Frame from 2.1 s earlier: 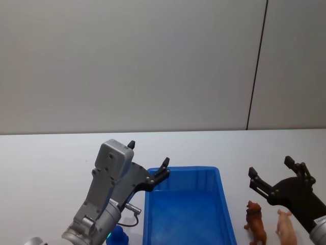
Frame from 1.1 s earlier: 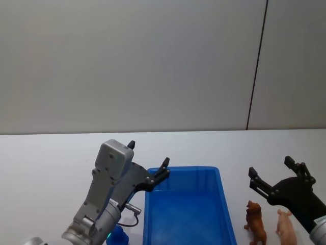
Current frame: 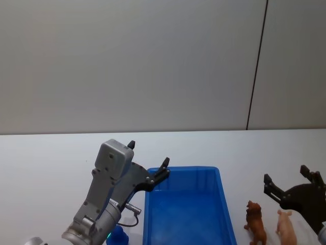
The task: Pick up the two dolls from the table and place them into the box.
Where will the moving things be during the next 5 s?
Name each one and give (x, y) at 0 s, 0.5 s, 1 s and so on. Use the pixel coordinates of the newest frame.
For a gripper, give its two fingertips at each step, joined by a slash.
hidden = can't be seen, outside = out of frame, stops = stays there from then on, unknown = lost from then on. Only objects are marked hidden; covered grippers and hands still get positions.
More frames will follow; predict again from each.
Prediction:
pink toy pig: (286, 229) (286, 229) (286, 229) (286, 229) (286, 229) (284, 226) (275, 203) (251, 184) (219, 187) (190, 208) (172, 220)
robot's right gripper: (266, 178)/(300, 168) (265, 192)/(299, 183) (269, 208)/(303, 200) (270, 223)/(304, 215) (271, 232)/(295, 227) (275, 232)/(288, 230) (269, 209)/(281, 206) (242, 189)/(254, 184) (203, 190)/(218, 181) (188, 196)/(214, 182) (209, 194)/(238, 182)

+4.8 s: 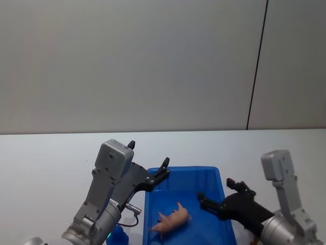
brown toy lion: (256, 224) (256, 224) (256, 224) (256, 224) (255, 223) (254, 210) (240, 205) (217, 210) (199, 214) stops
robot's right gripper: (198, 195)/(225, 182) (227, 195)/(258, 185) (242, 208)/(274, 199) (241, 226)/(272, 217) (246, 235)/(264, 230) (254, 225)/(263, 222) (241, 199)/(250, 194) (209, 186)/(219, 179) (196, 189)/(220, 174) (217, 188)/(247, 175) (240, 191)/(272, 181)

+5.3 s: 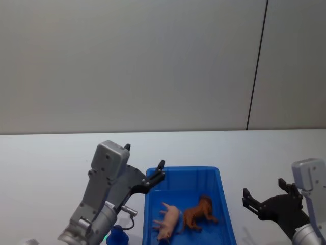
blue chess pawn: (118, 237) (118, 237) (118, 237) (118, 237) (118, 237) (117, 238) (116, 233) (118, 214) (134, 205) (166, 224) (192, 240)
robot's left gripper: (127, 147)/(160, 163) (110, 164)/(142, 177) (95, 187)/(127, 198) (92, 209)/(123, 220) (96, 220)/(126, 233) (108, 224)/(126, 233) (114, 226)/(123, 230) (114, 203)/(120, 207) (129, 180)/(134, 183) (157, 170)/(163, 175) (181, 162)/(198, 181)

